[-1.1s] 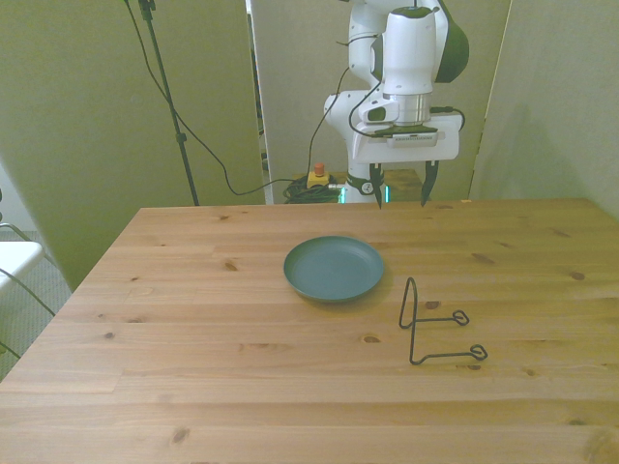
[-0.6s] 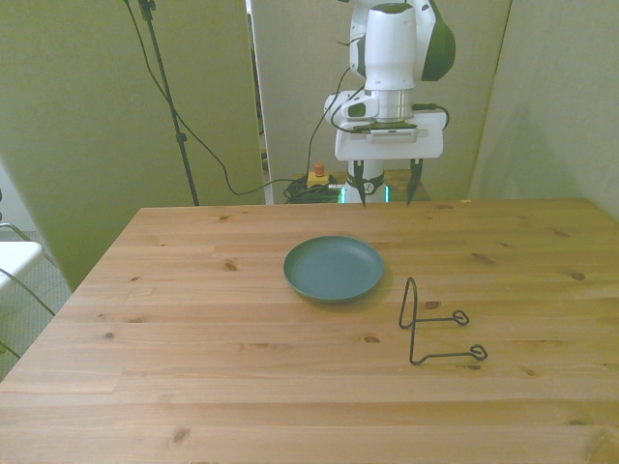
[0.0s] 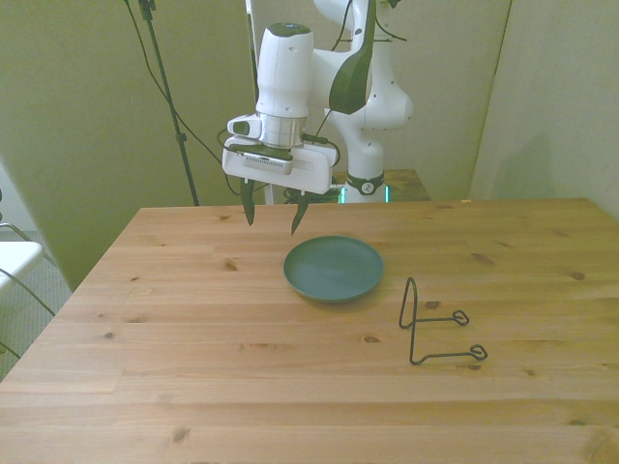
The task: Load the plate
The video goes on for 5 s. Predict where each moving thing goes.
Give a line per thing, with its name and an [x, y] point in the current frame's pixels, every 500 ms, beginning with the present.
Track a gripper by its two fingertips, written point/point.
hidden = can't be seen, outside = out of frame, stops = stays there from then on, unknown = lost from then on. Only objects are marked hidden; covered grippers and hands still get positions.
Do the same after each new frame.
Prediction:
teal plate: [334, 269] [334, 269] [334, 269] [334, 269] [334, 269] [336, 269] [340, 269] [343, 264] [346, 257] [385, 244] [423, 230]
robot gripper: [251, 225]/[292, 234] [261, 240]/[301, 244] [267, 259]/[307, 258] [280, 269]/[318, 266] [285, 270]/[319, 266] [289, 269]/[311, 266] [294, 267]/[302, 267] [296, 257]/[300, 257] [297, 245]/[301, 246] [336, 220]/[339, 221] [374, 196]/[378, 196]

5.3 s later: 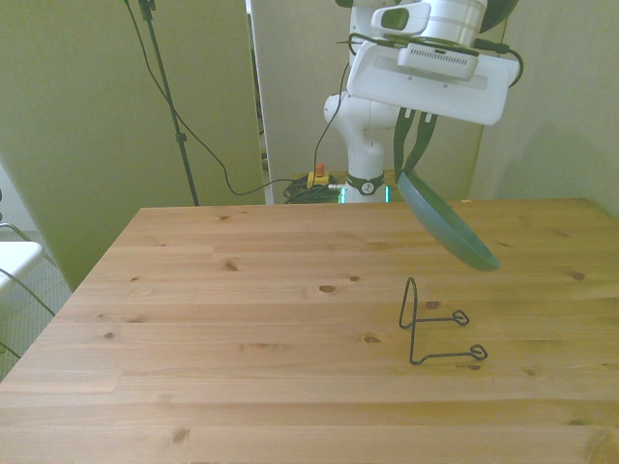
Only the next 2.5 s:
teal plate: [446, 222] [448, 246] [447, 266] [441, 280] [434, 294] [436, 303]
robot gripper: [398, 182]/[401, 181] [404, 196]/[409, 196] [407, 210]/[412, 211] [405, 224]/[410, 225] [403, 237]/[408, 239] [395, 230]/[415, 245]

